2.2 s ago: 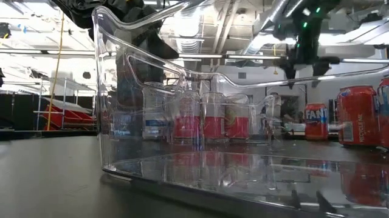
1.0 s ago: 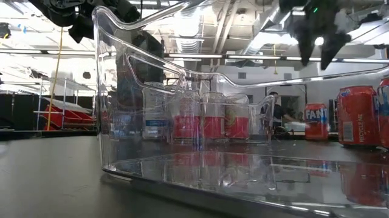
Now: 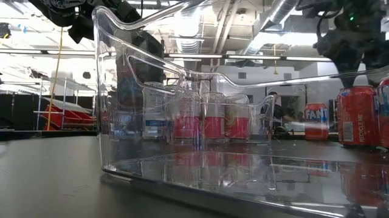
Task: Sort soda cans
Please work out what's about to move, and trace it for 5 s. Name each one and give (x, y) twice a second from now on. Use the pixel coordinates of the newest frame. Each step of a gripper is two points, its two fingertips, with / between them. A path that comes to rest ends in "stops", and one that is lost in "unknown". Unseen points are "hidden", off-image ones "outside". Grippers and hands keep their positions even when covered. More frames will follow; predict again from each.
red Fanta can: (358, 116) (358, 116) (357, 116) (329, 87) (298, 33) (264, 11) (229, 28) (215, 74) (208, 97) stops
clear plastic bin: (249, 109) (249, 109) (249, 109) (249, 109) (249, 109) (249, 109) (249, 109) (249, 109) (255, 111) (256, 111) (258, 111)
robot's left gripper: (156, 49)/(156, 49) (156, 49)/(156, 49) (156, 49)/(156, 49) (157, 49)/(157, 49) (164, 32)/(162, 30) (163, 20)/outside (161, 8)/outside outside outside outside outside
robot's right gripper: (347, 90)/(373, 89) (337, 111)/(363, 110) (339, 116)/(360, 115) (314, 81)/(331, 89) (289, 18)/(289, 41) outside/(255, 15) (228, 2)/(215, 33) (216, 60)/(206, 72) (209, 87)/(202, 92) (213, 87)/(204, 94) (209, 63)/(202, 71)

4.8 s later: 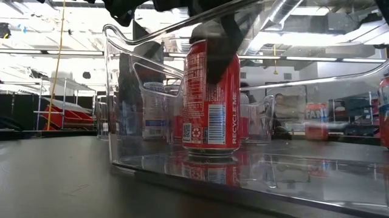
robot's left gripper: outside outside outside outside outside (128, 4)/outside (23, 11)/(22, 10) outside outside outside outside
robot's right gripper: (216, 80)/(206, 87) (207, 35)/(200, 49) outside/(234, 9) outside outside outside outside outside outside outside outside

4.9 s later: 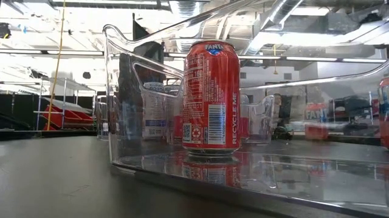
red Fanta can: hidden hidden hidden hidden hidden hidden (132, 2) (151, 16) (156, 39) (155, 63) (155, 79)
clear plastic bin: (258, 111) (258, 111) (258, 111) (258, 111) (258, 111) (258, 111) (258, 111) (258, 111) (258, 111) (254, 111) (250, 111)
robot's left gripper: outside outside outside outside outside (4, 3)/outside outside (169, 22)/outside (170, 67)/(129, 51) (170, 79)/(140, 64) (159, 103)/(123, 91)

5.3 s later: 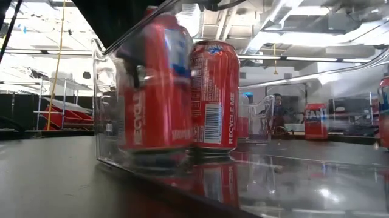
robot's left gripper: (157, 103)/(119, 89) (159, 84)/(127, 70) (155, 67)/(125, 48) (143, 56)/(105, 31) outside outside outside outside outside outside outside

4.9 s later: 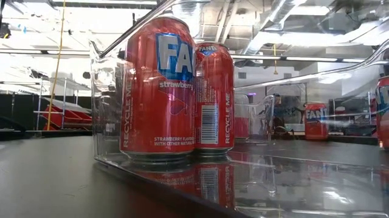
silver drink can: hidden hidden hidden hidden (265, 17) (230, 20) (208, 35) (203, 43) (202, 43) hidden hidden
robot's left gripper: outside outside outside outside outside outside (191, 20)/(191, 11) (207, 48)/(210, 43) (209, 50)/(211, 47) (209, 49)/(210, 47) (200, 52)/(201, 51)
robot's right gripper: outside outside outside outside outside outside (216, 14)/(211, 17) (210, 24)/(206, 25) (208, 19)/(203, 21) (207, 18)/(203, 20) (212, 1)/(206, 7)

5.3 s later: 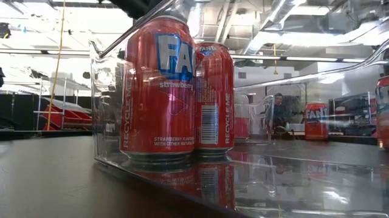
robot's left gripper: (180, 40)/(182, 38) (141, 57)/(149, 55) (129, 77)/(138, 75) (128, 83)/(136, 82) (134, 99)/(141, 99) (135, 104)/(143, 104) (134, 104)/(142, 105) (132, 105)/(142, 105) (133, 102)/(143, 101) (134, 90)/(143, 89) (132, 72)/(142, 69)

